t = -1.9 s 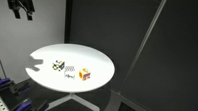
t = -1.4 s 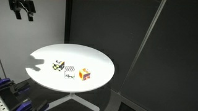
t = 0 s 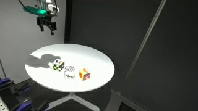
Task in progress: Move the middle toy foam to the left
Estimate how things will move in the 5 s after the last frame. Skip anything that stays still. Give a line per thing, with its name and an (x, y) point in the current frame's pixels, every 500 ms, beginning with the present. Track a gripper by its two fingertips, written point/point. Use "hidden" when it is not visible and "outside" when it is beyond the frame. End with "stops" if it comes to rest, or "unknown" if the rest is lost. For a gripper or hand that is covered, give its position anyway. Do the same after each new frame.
gripper: (52, 35)/(43, 32) (59, 42)/(50, 39) (62, 50)/(54, 47) (62, 52)/(55, 49) (62, 52)/(55, 49) (64, 56)/(58, 53) (69, 60)/(66, 56) (71, 64)/(70, 60) (71, 70)/(71, 65) (72, 71)/(72, 66) (72, 71)/(72, 66)

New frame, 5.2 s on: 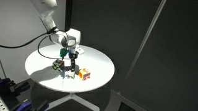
foam cube with dotted top and blue number 4 face: (70, 72) (70, 72) (69, 71) (68, 68) (67, 63) (63, 60) (59, 57) (55, 55) (48, 58) (43, 60) (43, 60)
gripper: (72, 72)/(72, 67) (72, 71)/(72, 68) (72, 69)/(72, 68) (70, 65)/(70, 65) (70, 60)/(69, 60) (68, 56)/(67, 55) (64, 52)/(63, 52) (57, 52)/(56, 52) (49, 54)/(48, 54) (45, 56)/(44, 56) (45, 56)/(44, 56)

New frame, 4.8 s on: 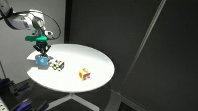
foam cube with dotted top and blue number 4 face: (43, 60) (43, 60) (42, 58) (41, 55) (38, 57) (35, 59) (34, 61) stops
gripper: (45, 56)/(44, 56) (45, 56)/(44, 56) (45, 54)/(43, 54) (42, 50)/(40, 51) (37, 51)/(35, 52) (34, 55)/(33, 56) (37, 56)/(29, 58) (38, 53)/(26, 55) (39, 49)/(28, 50) (45, 48)/(34, 48) (46, 51)/(36, 49)

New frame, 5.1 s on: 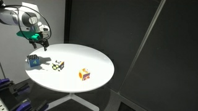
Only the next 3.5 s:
gripper: (46, 51)/(36, 49) (46, 51)/(36, 49) (44, 50)/(37, 46) (38, 48)/(34, 44) (39, 43)/(35, 39) (38, 37)/(35, 32) (33, 32)/(27, 27) (33, 32)/(26, 27)

